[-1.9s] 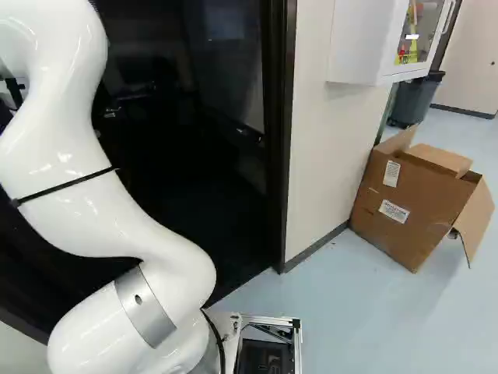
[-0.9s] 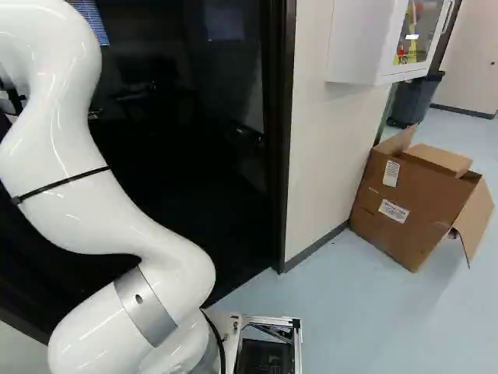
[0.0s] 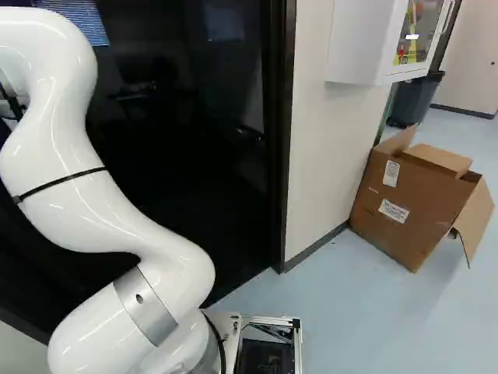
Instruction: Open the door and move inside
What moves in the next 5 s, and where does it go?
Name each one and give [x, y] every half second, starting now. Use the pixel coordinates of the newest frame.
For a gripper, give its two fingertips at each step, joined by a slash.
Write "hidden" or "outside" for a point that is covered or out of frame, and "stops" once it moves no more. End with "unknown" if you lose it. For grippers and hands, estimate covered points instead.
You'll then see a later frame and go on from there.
dark door with metal handle: [47, 174] [41, 176] [37, 178] [35, 179] [33, 179] [31, 180] stops
black robot gripper: [46, 138]/[82, 134] [43, 134]/[78, 130] [42, 132]/[77, 129] [46, 137]/[82, 133] [53, 145]/[91, 141] [66, 151]/[106, 147] [82, 151]/[122, 148] [110, 147]/[151, 145] [144, 145]/[184, 144] [172, 151]/[212, 152] [195, 158]/[236, 160]

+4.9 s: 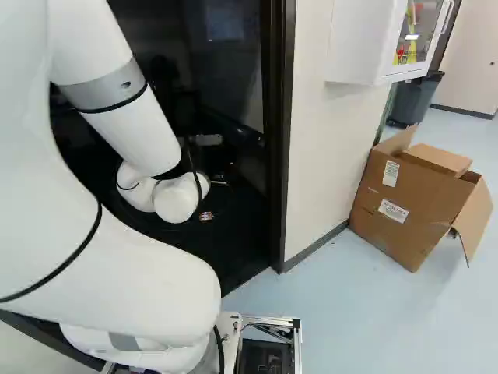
dark door with metal handle: [28, 182] [28, 182] [28, 182] [29, 183] [30, 183] [45, 178] [63, 172] [81, 169] [96, 170] [95, 177] [85, 185]
black robot gripper: [193, 157]/[233, 158] [204, 164]/[245, 165] [208, 167]/[249, 168] stops

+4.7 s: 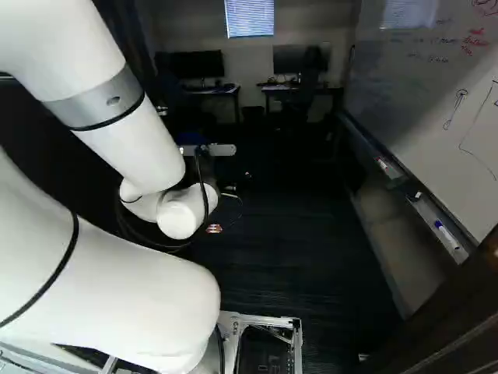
dark door with metal handle: [90, 180] [81, 188] [72, 196] [59, 209] [46, 224] [33, 244] [23, 267] [16, 291] [13, 315] [11, 335] [11, 351]

